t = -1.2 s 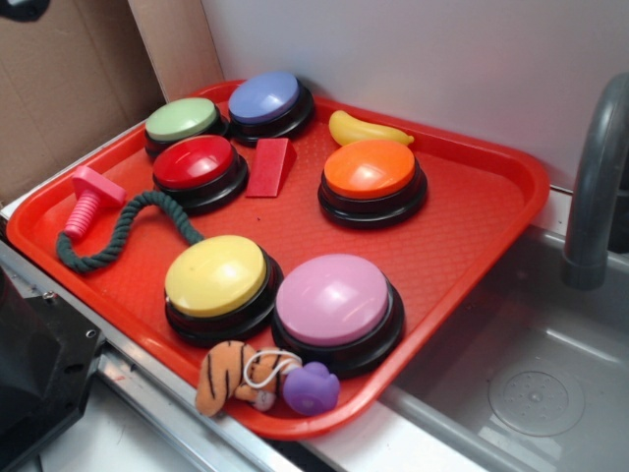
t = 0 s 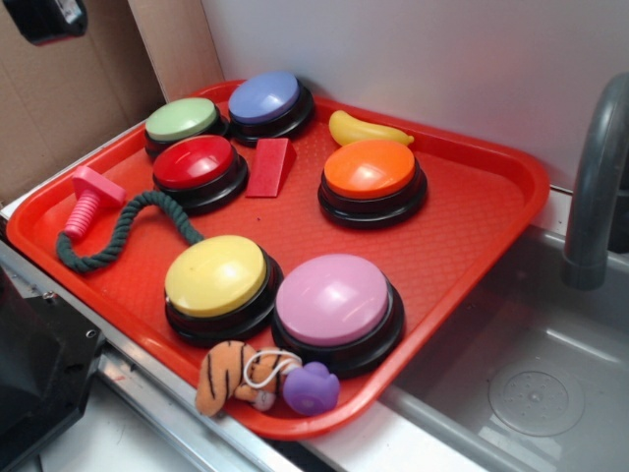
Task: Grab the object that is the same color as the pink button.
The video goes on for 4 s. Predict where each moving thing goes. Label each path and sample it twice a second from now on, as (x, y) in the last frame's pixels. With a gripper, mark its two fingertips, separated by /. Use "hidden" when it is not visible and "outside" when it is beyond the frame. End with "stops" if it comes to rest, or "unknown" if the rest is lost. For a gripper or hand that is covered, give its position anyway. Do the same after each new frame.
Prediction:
pink plastic toy bolt: (92, 199) (92, 199) (92, 199) (92, 199) (91, 191) (87, 174) (83, 156) (97, 141) (112, 133)
robot's right gripper: outside/(65, 41) outside/(69, 74) (21, 143)/(85, 105) (50, 187)/(106, 150) (71, 203)/(118, 170) (87, 204)/(110, 187) (72, 176)/(97, 160) (93, 124)/(122, 113) (138, 126)/(166, 124)

